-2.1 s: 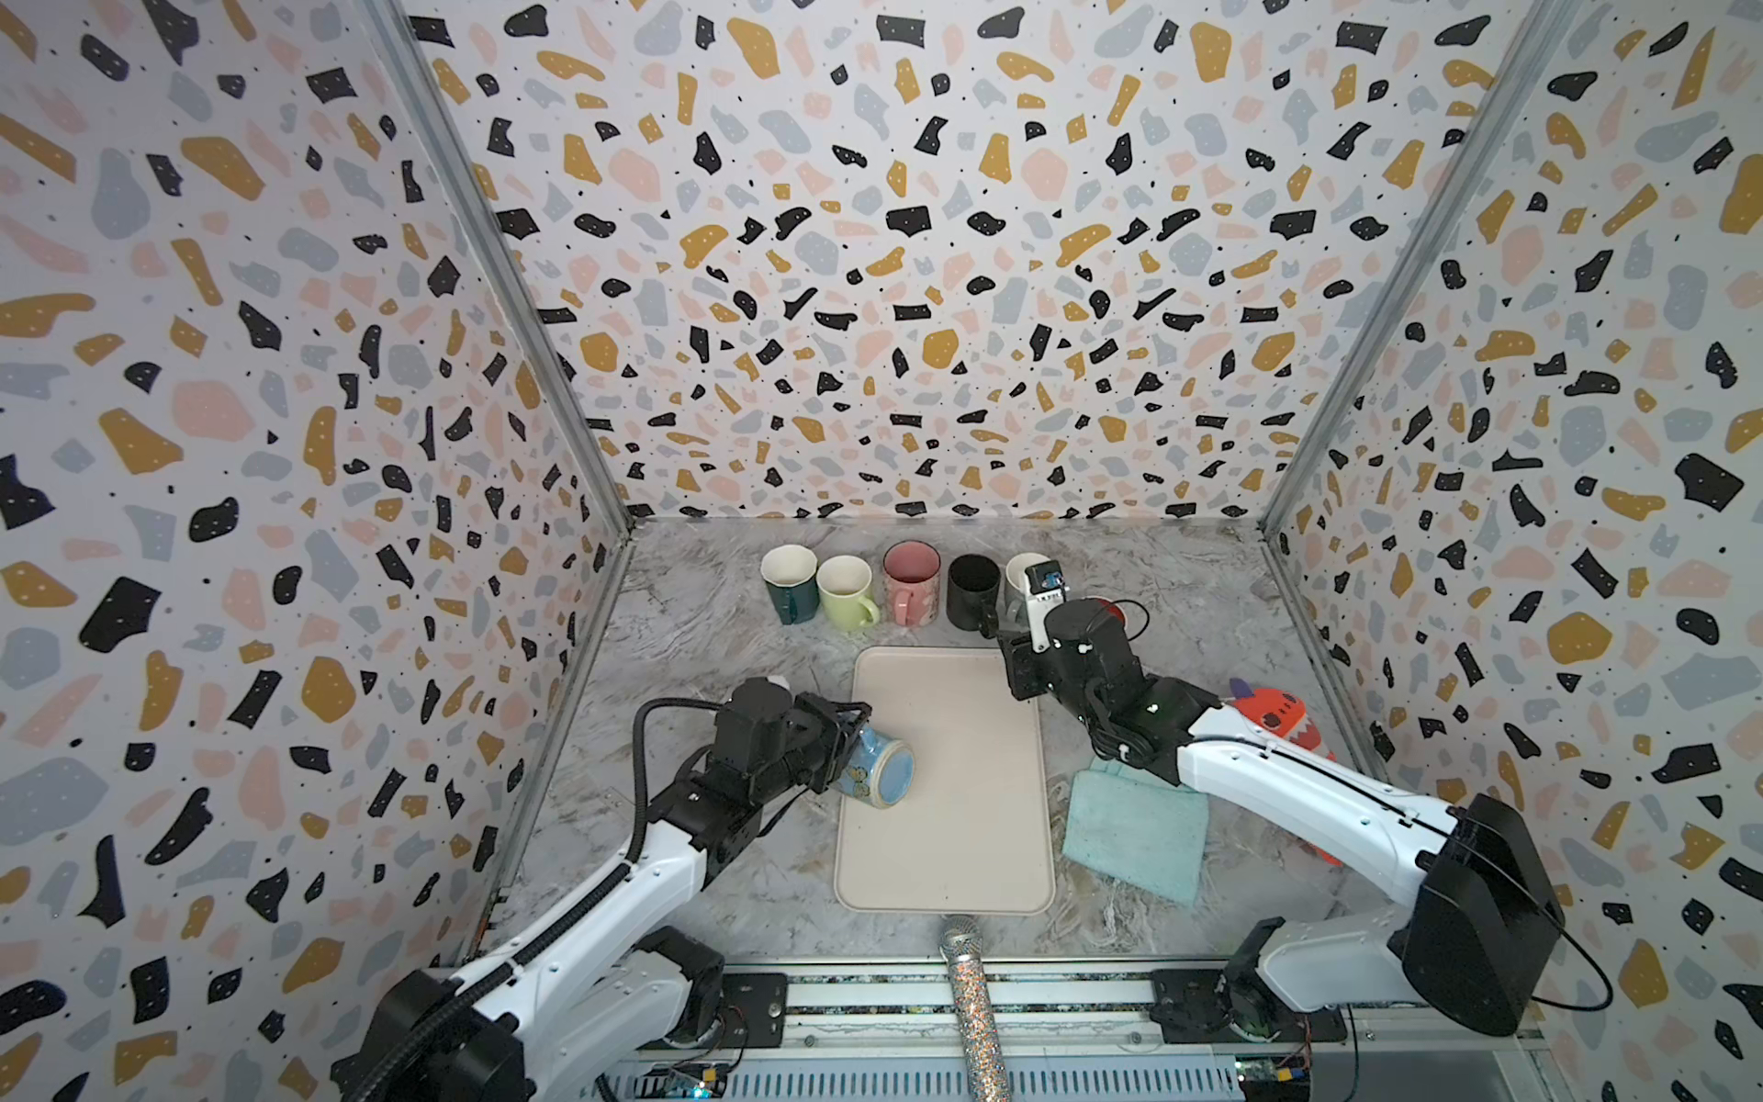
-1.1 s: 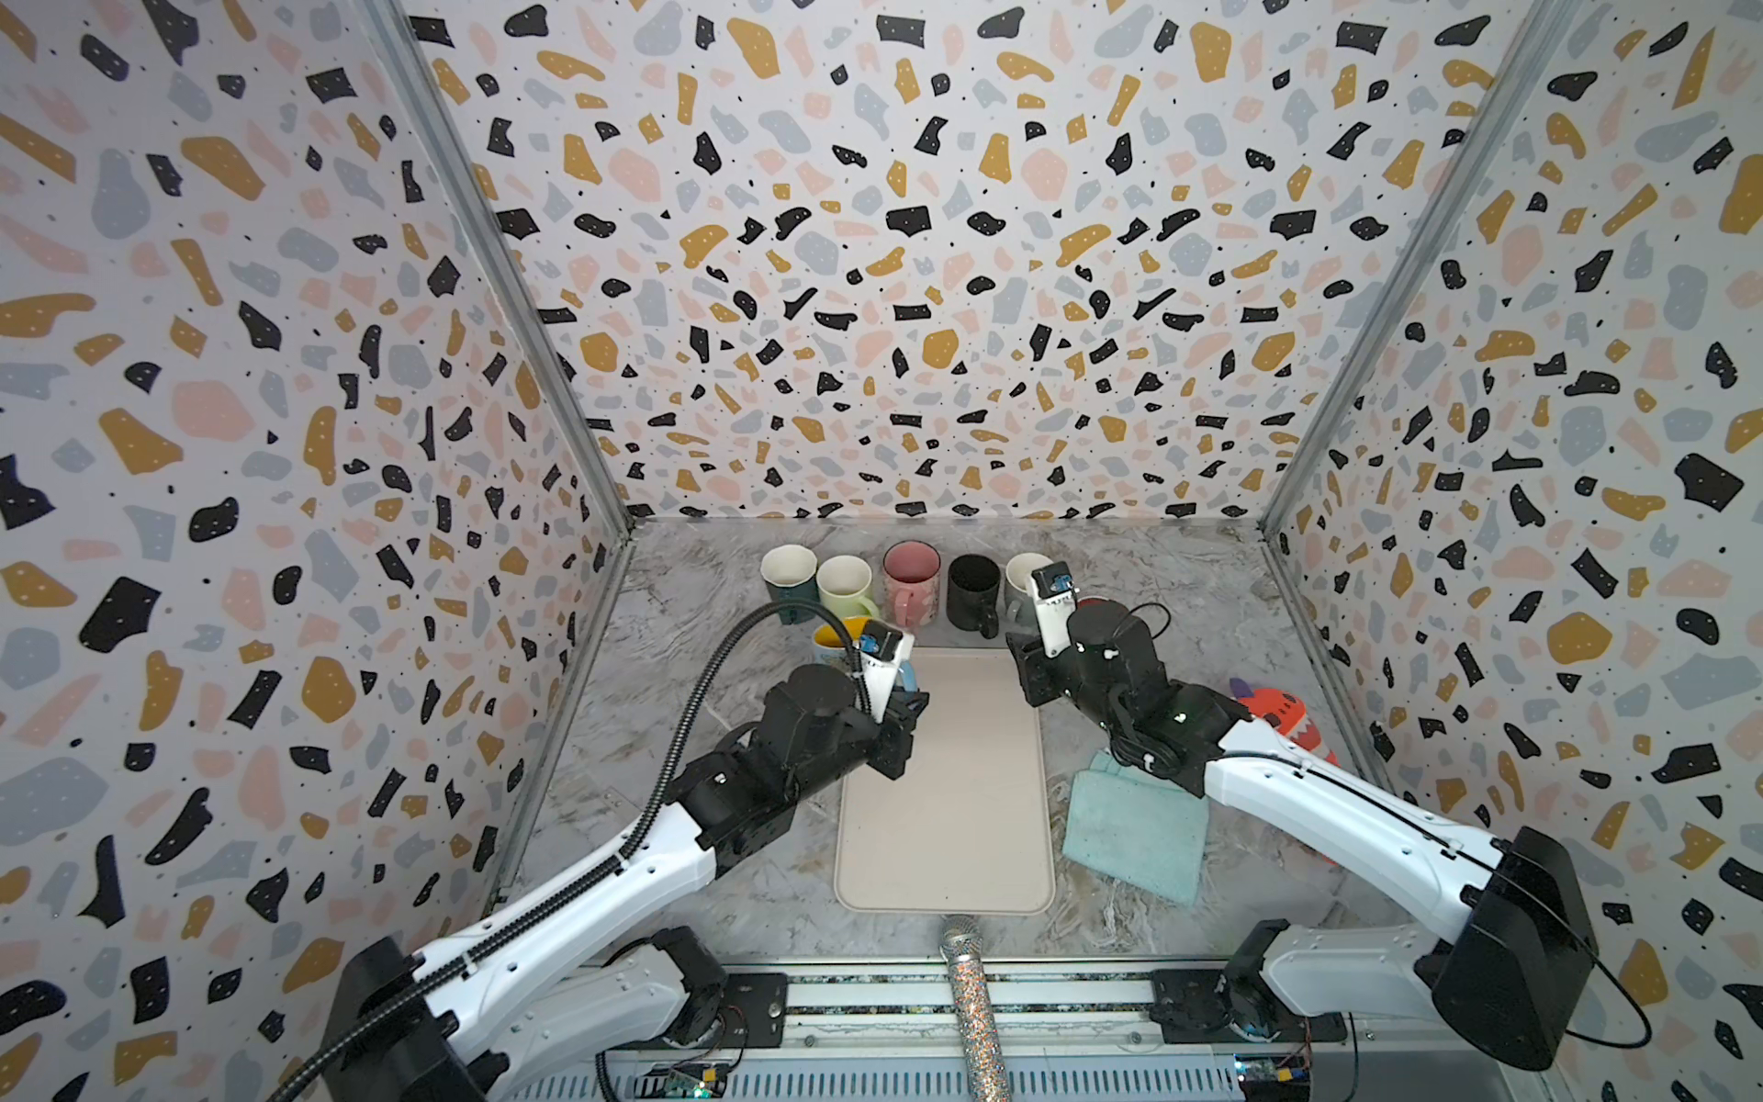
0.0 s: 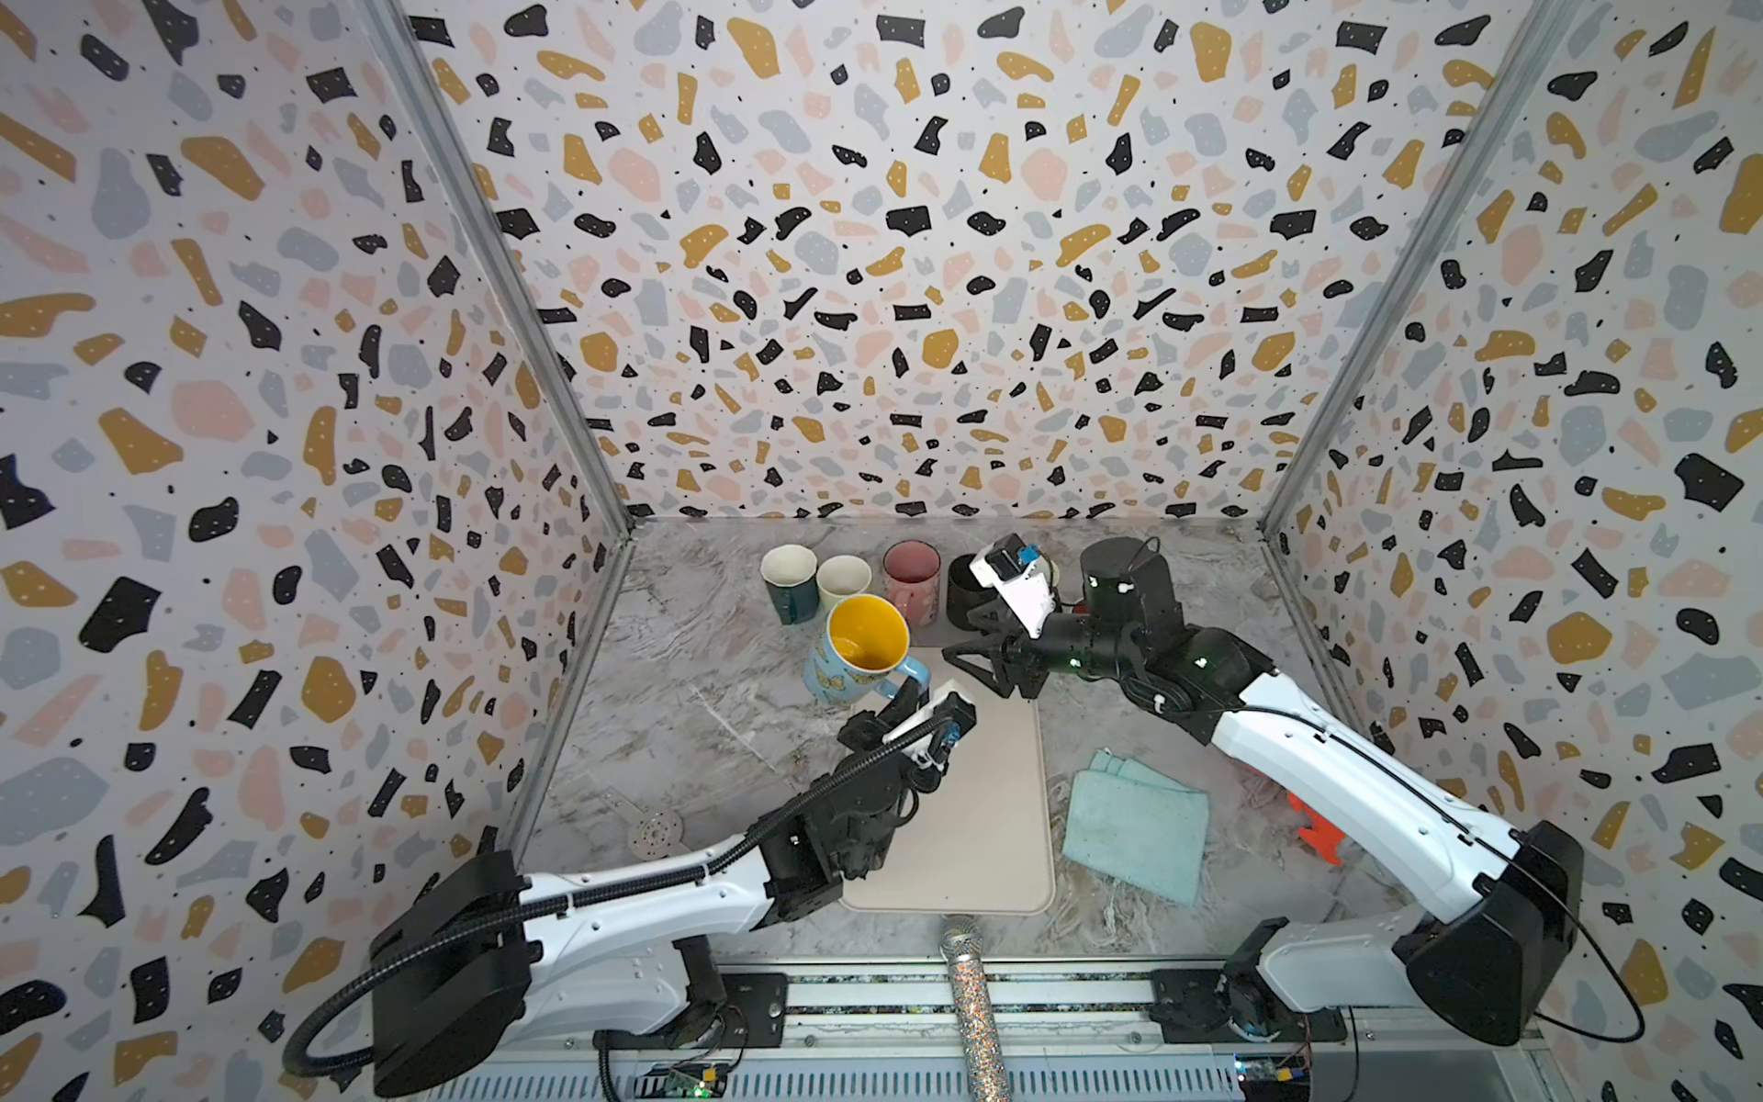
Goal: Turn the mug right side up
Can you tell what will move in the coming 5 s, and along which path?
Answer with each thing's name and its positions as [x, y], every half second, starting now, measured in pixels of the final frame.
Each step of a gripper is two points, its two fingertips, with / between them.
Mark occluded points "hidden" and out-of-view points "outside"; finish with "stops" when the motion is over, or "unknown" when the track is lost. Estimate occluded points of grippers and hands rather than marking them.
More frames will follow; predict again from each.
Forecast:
light blue mug with yellow interior: [862, 650] [865, 656] [879, 658] [879, 658] [881, 658] [885, 658] [889, 655] [909, 640] [941, 619] [972, 598] [1084, 563]
robot's left gripper: [918, 677]/[921, 680] [914, 677]/[917, 679] [931, 686]/[934, 688] [934, 689]/[937, 691] [941, 693]/[944, 696] [940, 697]/[943, 700] [940, 695]/[943, 698] [944, 686]/[954, 696] [936, 668]/[960, 688] [919, 658]/[948, 678] [848, 616]/[889, 628]
robot's right gripper: [945, 653]/[968, 619] [935, 679]/[949, 637] [923, 697]/[934, 657] [922, 697]/[932, 660] [912, 704]/[921, 671] [907, 708]/[916, 677] [918, 690]/[921, 681] [924, 683]/[929, 674] [940, 681]/[947, 672] [986, 639]/[995, 633] [1103, 586]/[1115, 585]

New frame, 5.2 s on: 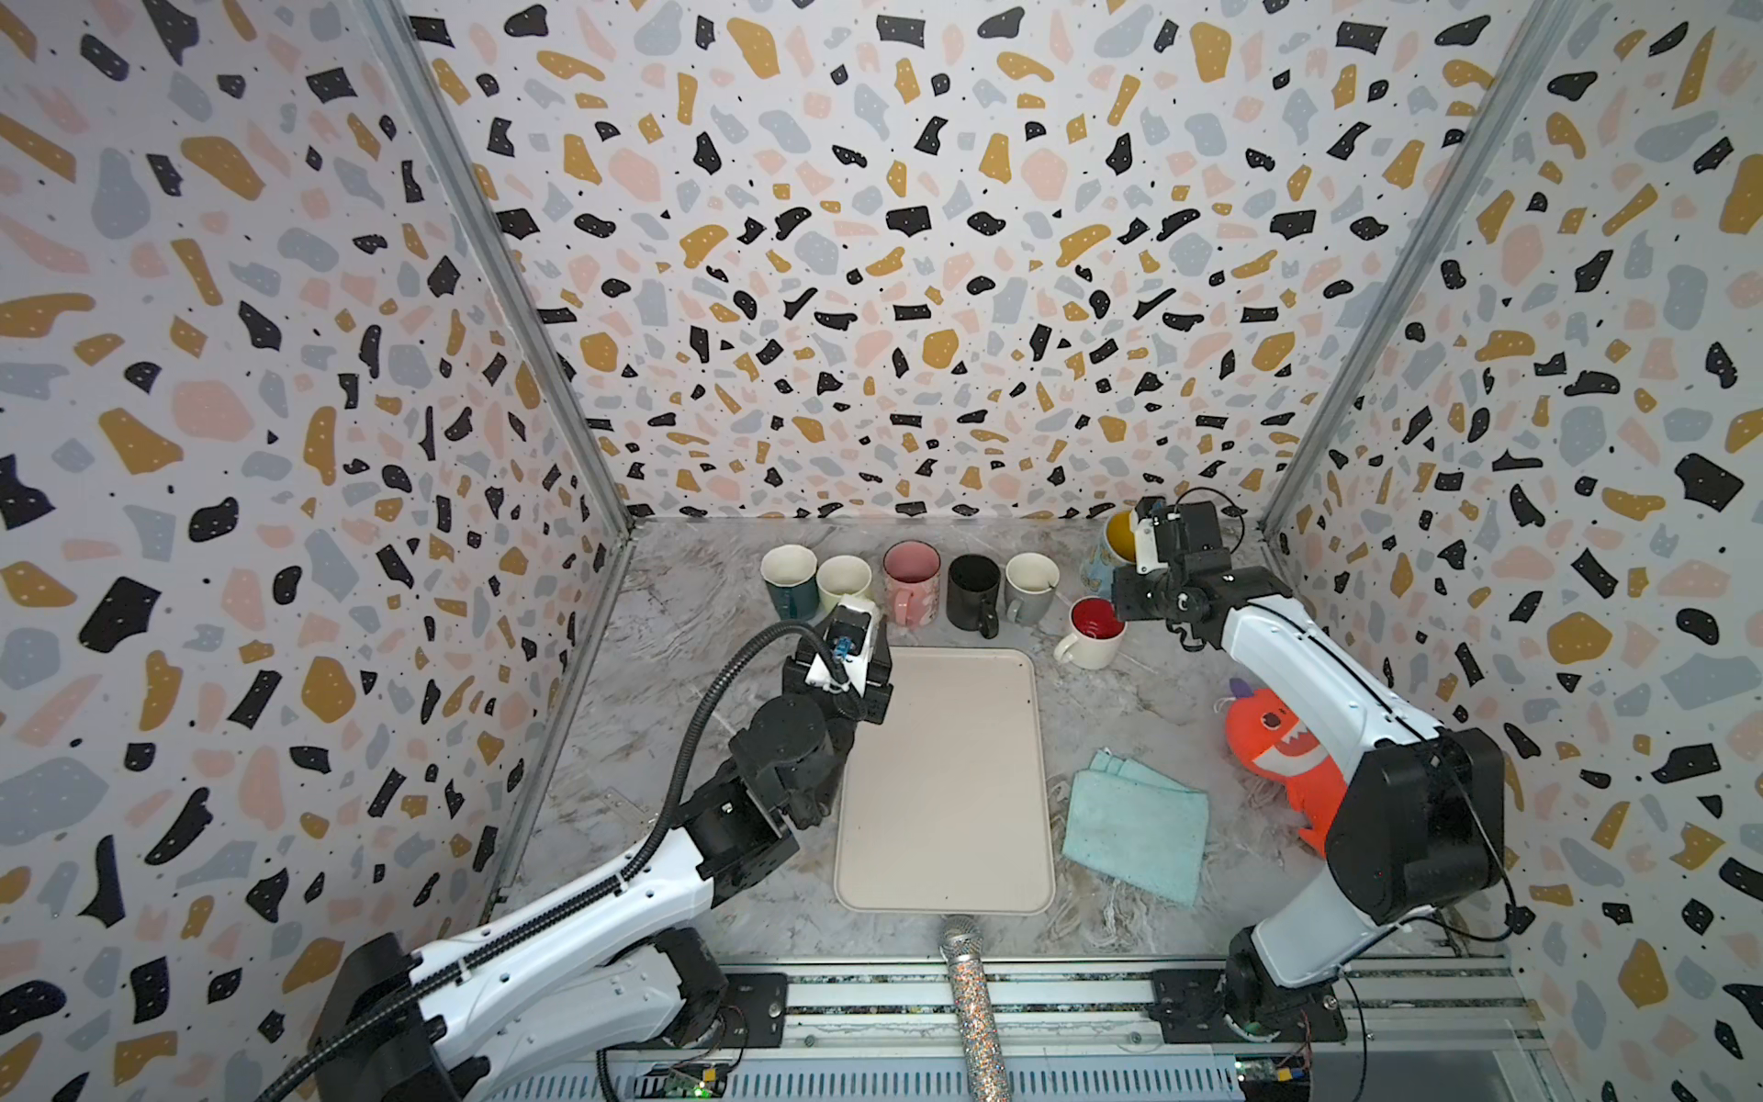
light blue mug with yellow interior: [1121, 551] [1171, 562] [1155, 578] [1151, 584] stops
robot's left gripper: [843, 607]/[884, 618] [844, 608]/[884, 618] [845, 606]/[885, 617] [848, 600]/[888, 610] [850, 601]/[890, 611] [850, 601]/[891, 611] [844, 598]/[889, 609] [763, 590]/[827, 591] [674, 640]/[749, 616] [646, 700]/[718, 671] [645, 702]/[717, 677]
robot's right gripper: [1121, 589]/[1133, 588] [1163, 593]/[1176, 594] [1151, 612]/[1163, 613] [1147, 618]/[1159, 618] [1144, 619]/[1155, 619] [1139, 612]/[1156, 613] [1138, 605]/[1171, 608] [1172, 559]/[1227, 566] [1172, 610]/[1248, 614] [1150, 672]/[1220, 676] [1145, 687]/[1215, 688]

